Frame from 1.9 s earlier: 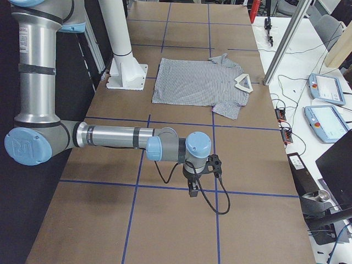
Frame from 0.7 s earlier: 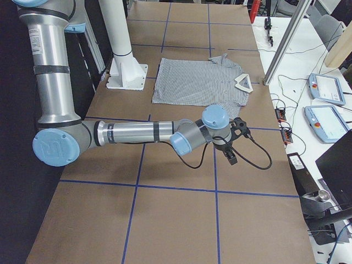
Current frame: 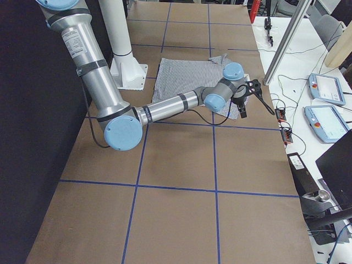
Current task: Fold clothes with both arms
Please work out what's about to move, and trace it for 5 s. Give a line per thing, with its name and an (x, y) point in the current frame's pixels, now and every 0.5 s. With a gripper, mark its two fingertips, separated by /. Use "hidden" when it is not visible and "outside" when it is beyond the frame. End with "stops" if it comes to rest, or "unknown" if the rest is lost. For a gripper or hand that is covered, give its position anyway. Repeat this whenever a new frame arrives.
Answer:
robot's right gripper: (239, 103)/(244, 117) (240, 103)/(242, 110) (237, 109)/(238, 115) (235, 113)/(236, 118) (234, 116)/(236, 121) (234, 117)/(235, 121) (234, 117)/(235, 121) (235, 117)/(236, 121) (236, 119)/(236, 119) (236, 112)/(236, 112) (231, 94)/(231, 94)

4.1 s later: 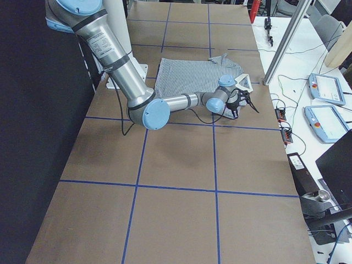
robot's left gripper: outside outside outside outside outside outside outside outside outside outside (225, 8)/(222, 12)
robot's right gripper: (236, 118)/(236, 118) (235, 108)/(235, 108) (231, 91)/(231, 91) (230, 88)/(230, 88) (230, 87)/(230, 87) (229, 86)/(229, 86) (227, 85)/(227, 85) (228, 82)/(228, 85) (234, 74)/(236, 82) (241, 82)/(245, 92) (248, 101)/(256, 113)

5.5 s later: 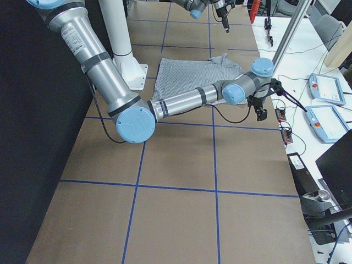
robot's left gripper: (228, 30)/(228, 34) (229, 47)/(229, 50) (227, 52)/(228, 55) (225, 54)/(225, 57) (225, 55)/(225, 58) (226, 56)/(226, 56) (225, 57)/(225, 57) (225, 66)/(226, 66) (226, 67)/(226, 69) (218, 57)/(218, 62) (201, 42)/(200, 47)
robot's right gripper: (250, 107)/(259, 120) (249, 108)/(258, 122) (249, 109)/(258, 123) (249, 110)/(257, 124) (249, 111)/(257, 124) (248, 111)/(257, 124) (248, 111)/(257, 125) (248, 111)/(257, 124) (248, 110)/(256, 123) (239, 98)/(245, 111) (202, 76)/(203, 90)

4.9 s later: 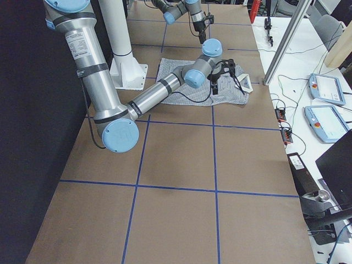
robot's left gripper: (206, 46)/(205, 50) (184, 41)/(183, 45) (164, 47)/(163, 51) (161, 54)/(160, 58) (161, 55)/(161, 59) (162, 56)/(162, 59) (163, 57)/(163, 60) stops
robot's right gripper: (214, 80)/(216, 94) (174, 76)/(172, 88) (159, 82)/(156, 93) (158, 83)/(156, 94) (159, 83)/(156, 94) (159, 83)/(157, 94) (159, 83)/(157, 94) (159, 83)/(157, 95) (159, 84)/(157, 95) (160, 85)/(157, 96) (158, 93)/(156, 100)

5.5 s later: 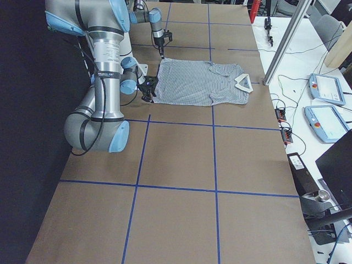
striped polo shirt: (201, 83) (201, 83) (201, 83) (201, 83) (197, 79) (192, 76) (192, 74) (199, 76) (205, 78) (207, 79) (208, 81)
robot's left gripper: (163, 60)/(163, 60) (164, 60)/(164, 60) (164, 60)/(164, 60) (164, 60)/(164, 60) (163, 56)/(163, 56) (158, 34)/(158, 34) (169, 27)/(169, 27) (192, 30)/(192, 30) (212, 39)/(212, 40) (223, 50)/(223, 50) (223, 53)/(223, 54)
robot's right gripper: (156, 97)/(153, 103) (155, 98)/(153, 103) (155, 98)/(153, 103) (156, 100)/(155, 100) (157, 94)/(157, 94) (151, 73)/(151, 73) (160, 65)/(160, 65) (189, 67)/(189, 67) (215, 79)/(215, 79) (228, 94)/(228, 94) (229, 98)/(229, 99)

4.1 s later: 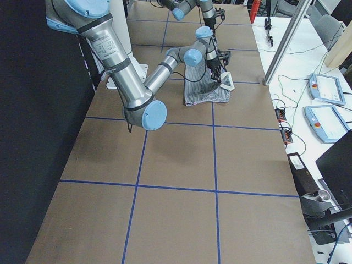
striped polo shirt: (207, 78) (207, 80) (208, 81) (208, 83) (208, 83) (208, 83) (208, 82) (207, 81) (208, 79) (215, 72) (221, 65)
robot's left gripper: (215, 42)/(215, 42) (223, 52)/(223, 52) (223, 53)/(223, 55) (215, 44)/(213, 50) (198, 50)/(197, 54) (191, 59)/(192, 61) (191, 60)/(191, 62) (190, 62)/(190, 62) (202, 54)/(202, 54) (225, 48)/(225, 48) (237, 46)/(237, 46)
robot's right gripper: (220, 82)/(220, 83) (229, 96)/(229, 96) (229, 97)/(229, 100) (231, 92)/(231, 100) (232, 94)/(234, 105) stops

